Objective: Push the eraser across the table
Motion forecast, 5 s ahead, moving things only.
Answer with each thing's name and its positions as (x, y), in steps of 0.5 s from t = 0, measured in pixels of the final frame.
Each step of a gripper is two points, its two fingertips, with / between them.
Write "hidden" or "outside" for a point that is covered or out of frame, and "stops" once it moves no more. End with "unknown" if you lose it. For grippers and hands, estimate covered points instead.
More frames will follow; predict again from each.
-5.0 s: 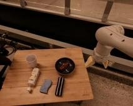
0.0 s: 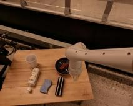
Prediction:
robot's right gripper: (74, 80)/(75, 79) (72, 83)/(73, 82) (70, 84)/(71, 83) (69, 85)/(70, 84) (68, 86)/(69, 86) (68, 85)/(69, 85) (68, 84)/(69, 83) (68, 82)/(69, 82) (66, 84)/(67, 84) (66, 85)/(67, 84) (69, 82)/(70, 82)

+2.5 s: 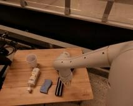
robot's right gripper: (68, 85)/(69, 85) (68, 84)/(69, 83) (68, 82)/(69, 82) (66, 84)/(67, 84) (66, 85)/(67, 84) (69, 82)/(70, 82) (68, 83)/(69, 83) (67, 83)/(67, 83) (64, 83)/(65, 83) (62, 84)/(63, 83) (62, 83)/(62, 83)

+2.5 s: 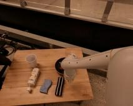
robot's right gripper: (69, 82)/(70, 82) (68, 83)/(69, 83) (67, 83)/(67, 83) (64, 83)/(65, 83) (62, 84)/(63, 83) (62, 83)/(62, 83) (61, 83)/(62, 82) (65, 82)/(66, 82) (66, 84)/(66, 84) (63, 85)/(64, 85) (63, 86)/(64, 86)

